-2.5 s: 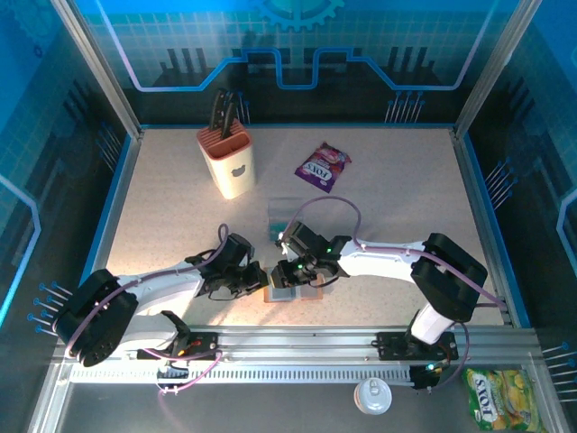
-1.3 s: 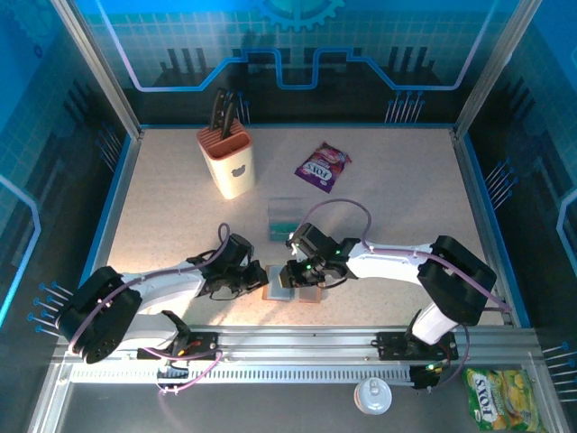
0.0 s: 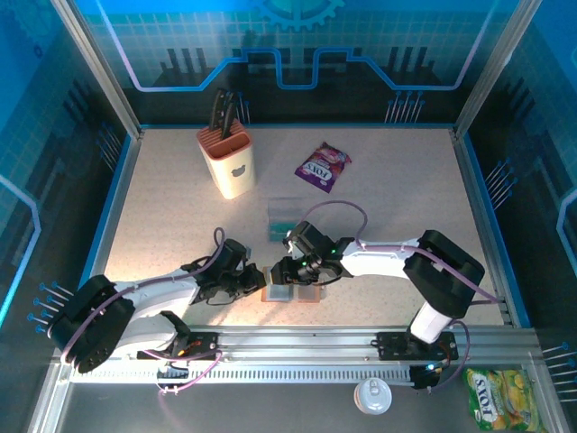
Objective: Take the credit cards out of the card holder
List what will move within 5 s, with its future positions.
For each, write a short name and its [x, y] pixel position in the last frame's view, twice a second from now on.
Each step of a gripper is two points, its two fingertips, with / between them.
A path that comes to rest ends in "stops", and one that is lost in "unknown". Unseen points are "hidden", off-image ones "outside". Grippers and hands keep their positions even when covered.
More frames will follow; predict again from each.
robot's left gripper: [263, 285]/[265, 284] [262, 285]/[264, 284] [262, 285]/[264, 284] [260, 287]/[262, 286] [264, 285]/[268, 283] [266, 284]/[270, 282] [267, 283]/[270, 281] [267, 282]/[271, 280] [265, 282]/[269, 280] [266, 281]/[272, 277] [271, 281]/[276, 278]

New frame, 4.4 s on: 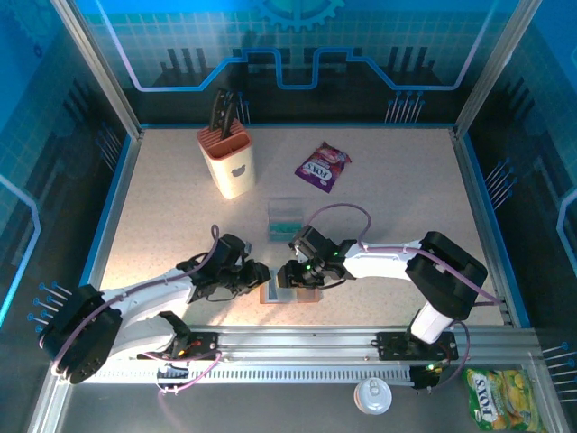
robot's left gripper: [265, 281]/[270, 278] [270, 281]/[276, 277] [273, 281]/[277, 278] [274, 280]/[278, 277] [276, 281]/[279, 278] [284, 279]/[288, 277] [294, 276]/[298, 273] [299, 273]/[305, 269] [304, 267]/[311, 262] [297, 262]/[305, 258] [271, 262]/[278, 257]
robot's right gripper: [281, 284]/[293, 285] [281, 284]/[293, 285] [283, 285]/[293, 286] [284, 285]/[293, 286] [285, 278]/[294, 279] [299, 265]/[307, 266] [310, 263]/[319, 265] [315, 262]/[325, 264] [316, 269]/[325, 271] [315, 273]/[324, 274] [301, 274]/[311, 275]

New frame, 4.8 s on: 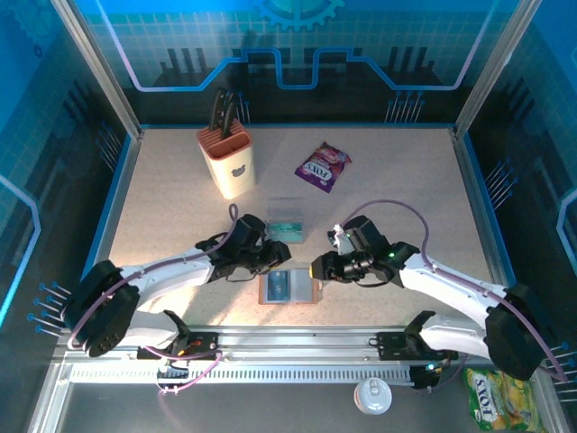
robot's left gripper: [282, 262]/[289, 257] [265, 266]/[271, 262] [263, 277]/[268, 274] [265, 280]/[269, 278] [265, 282]/[268, 280] [265, 283]/[267, 282] stops
robot's right gripper: [311, 273]/[321, 275] [285, 277]/[295, 278] [280, 279]/[290, 280] [278, 280]/[288, 280] [278, 284]/[288, 284] [276, 284]/[287, 285] [276, 283]/[286, 284] [277, 284]/[287, 285] [279, 284]/[289, 285] [278, 285]/[285, 286] [276, 285]/[284, 287]

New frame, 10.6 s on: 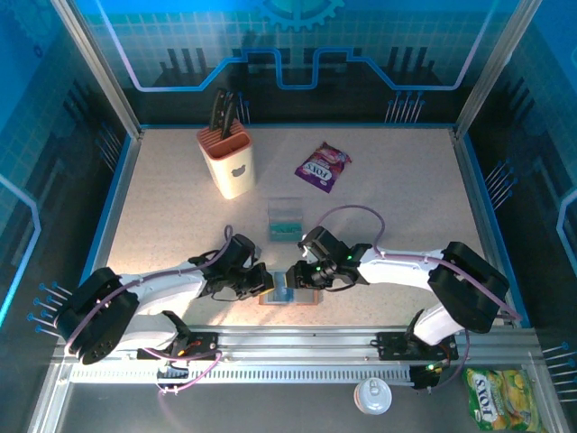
blue credit card: [284, 287] [284, 287] [284, 287] [286, 285] [288, 283] [299, 277] [307, 265] [304, 243] [295, 225] [290, 217] [287, 214]
robot's left gripper: [273, 287]/[273, 287] [273, 287]/[274, 287] [273, 288]/[273, 288] [273, 288]/[273, 288] [273, 288]/[274, 288] [272, 288]/[275, 287] [270, 284]/[273, 283] [267, 277]/[269, 276] [264, 273]/[267, 272] [260, 269]/[262, 268] [258, 271]/[261, 270]
robot's right gripper: [289, 283]/[298, 284] [288, 284]/[298, 285] [287, 287]/[295, 288] [287, 286]/[292, 287] [293, 284]/[294, 284] [303, 281]/[304, 281] [314, 262]/[314, 262] [311, 246]/[311, 246] [297, 217]/[297, 216] [290, 208]/[290, 207] [292, 212]/[292, 212]

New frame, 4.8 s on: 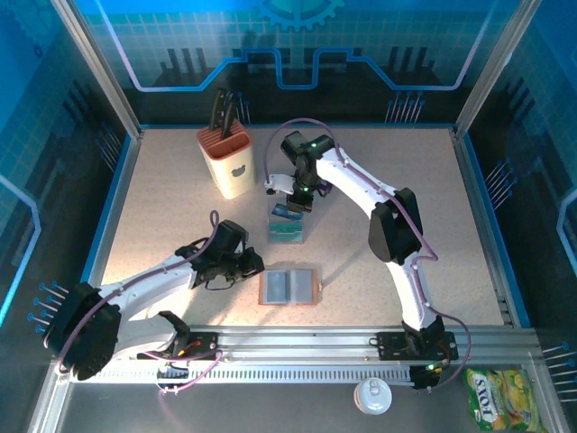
blue credit card: [288, 212] [287, 218] [286, 224] [286, 227] [286, 226] [286, 226] [285, 222] [285, 216] stops
robot's right gripper: [292, 211]/[292, 211] [291, 215]/[291, 215] [289, 216]/[290, 211] [285, 214]/[287, 206] [286, 220]/[288, 209] [284, 223]/[287, 207] [286, 219]/[290, 200] [284, 201]/[290, 181] [285, 199]/[291, 180] [289, 210]/[293, 191] [287, 211]/[292, 191]

